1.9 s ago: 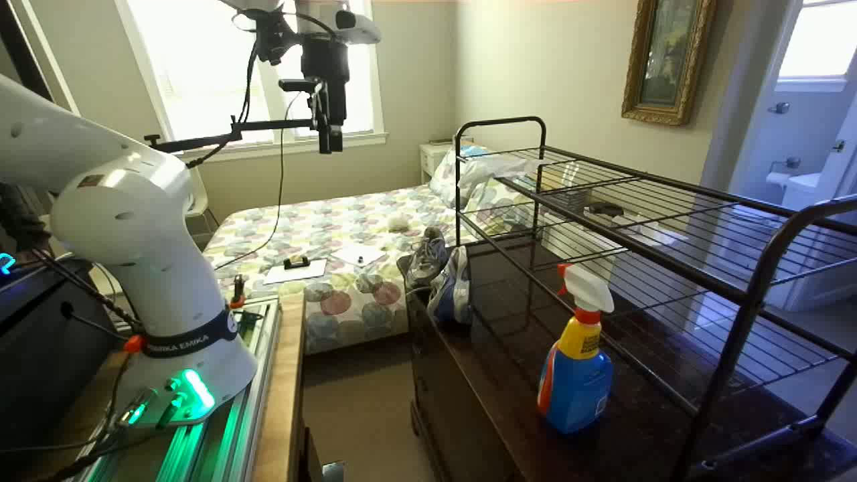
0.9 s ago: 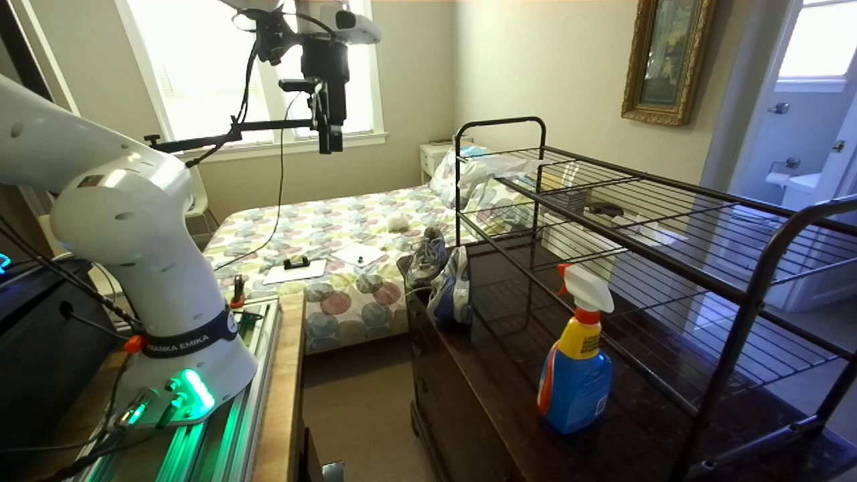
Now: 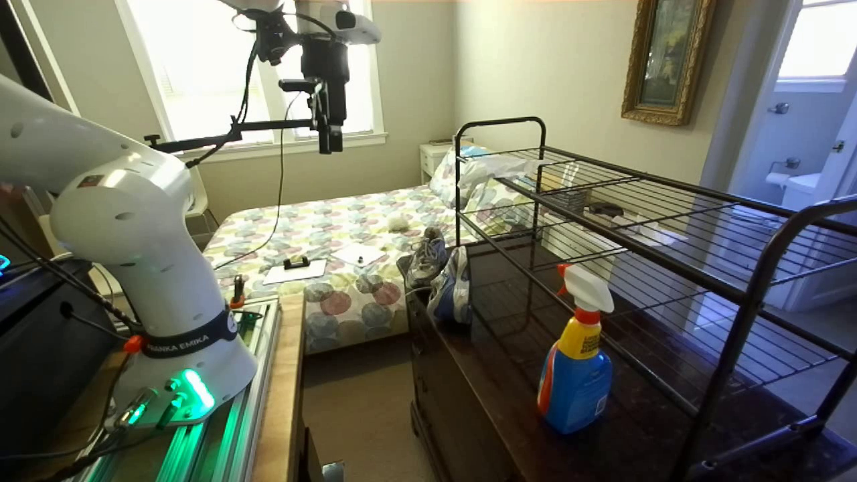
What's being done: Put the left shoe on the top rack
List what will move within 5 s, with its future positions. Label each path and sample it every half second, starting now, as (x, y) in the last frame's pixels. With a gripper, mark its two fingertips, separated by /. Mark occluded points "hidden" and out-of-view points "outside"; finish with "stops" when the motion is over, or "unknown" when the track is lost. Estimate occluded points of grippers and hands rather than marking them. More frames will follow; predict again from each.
gripper: (337, 151)/(328, 154) (337, 151)/(328, 154) (360, 157)/(341, 162) (390, 164)/(363, 173) (403, 167)/(374, 175) (418, 190)/(388, 196) (436, 209)/(407, 213) (429, 216)/(402, 218) (435, 219)/(408, 221) (438, 231)/(411, 232) (430, 236)/(403, 237)

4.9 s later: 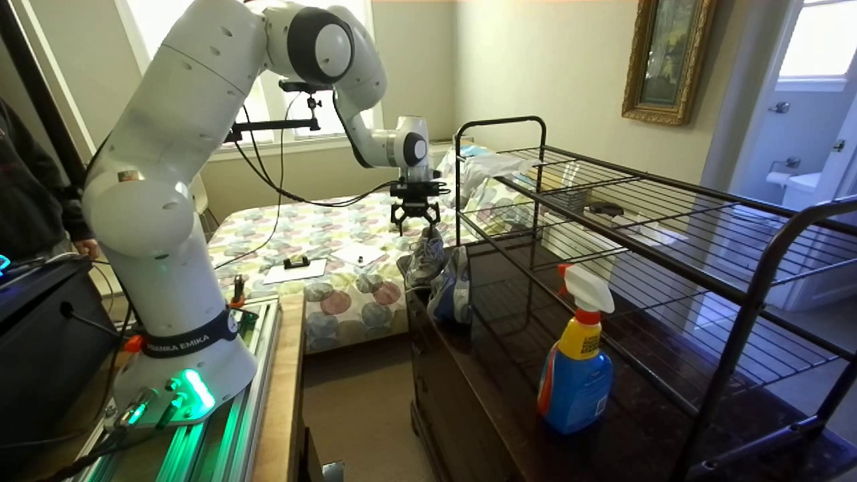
gray and purple sneaker: (427, 260) (427, 260) (427, 260) (424, 258) (407, 254) (396, 239) (393, 218) (390, 197) (391, 174) (393, 152) (402, 117)
gripper: (430, 235)/(403, 236) (434, 247)/(407, 247) (431, 253)/(417, 253) (419, 253)/(416, 253) (399, 250)/(397, 250) (387, 237)/(384, 237) (380, 192)/(378, 193) (379, 194)/(377, 195) (369, 168)/(366, 169) (368, 151)/(365, 152) (396, 122)/(394, 123)

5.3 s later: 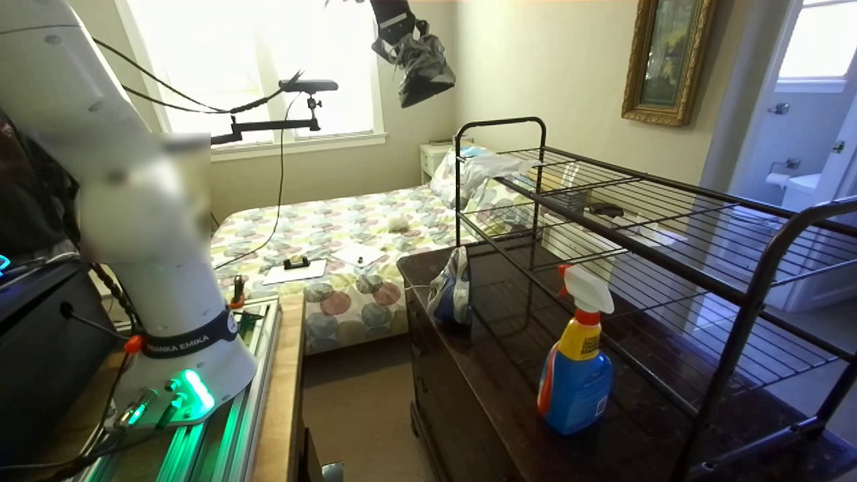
gray and purple sneaker: (424, 71) (433, 50) (450, 58) (485, 54) (490, 59) (510, 79) (530, 99) (548, 117) (556, 127) (563, 136) (566, 144)
gripper: (417, 78)/(414, 80) (428, 54)/(424, 55) (447, 60)/(444, 61) (487, 56)/(484, 56) (494, 58)/(491, 57) (525, 80)/(523, 80) (560, 99)/(559, 99) (553, 116)/(551, 116) (558, 117)/(556, 117) (572, 129)/(569, 128) (566, 147)/(563, 146)

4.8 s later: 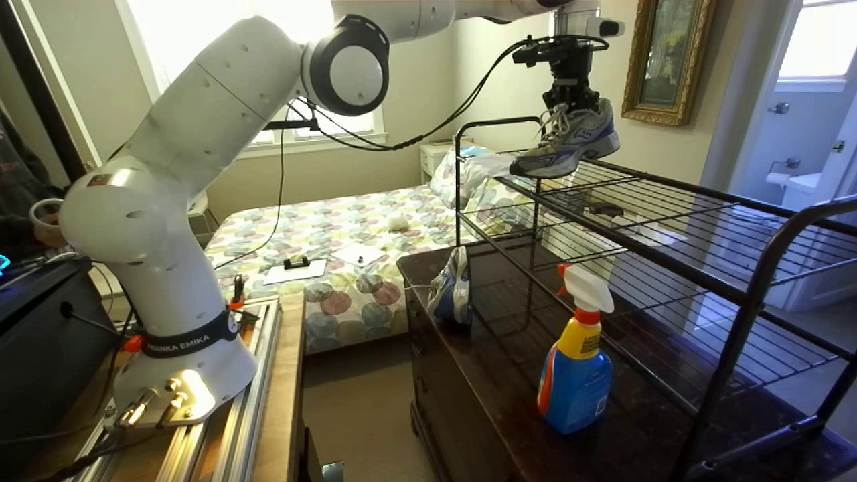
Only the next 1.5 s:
gray and purple sneaker: (568, 142) (564, 148) (561, 154) (558, 159)
gripper: (568, 140)/(565, 139) (564, 149)/(562, 148) (571, 146)/(557, 143) (576, 110)/(549, 106)

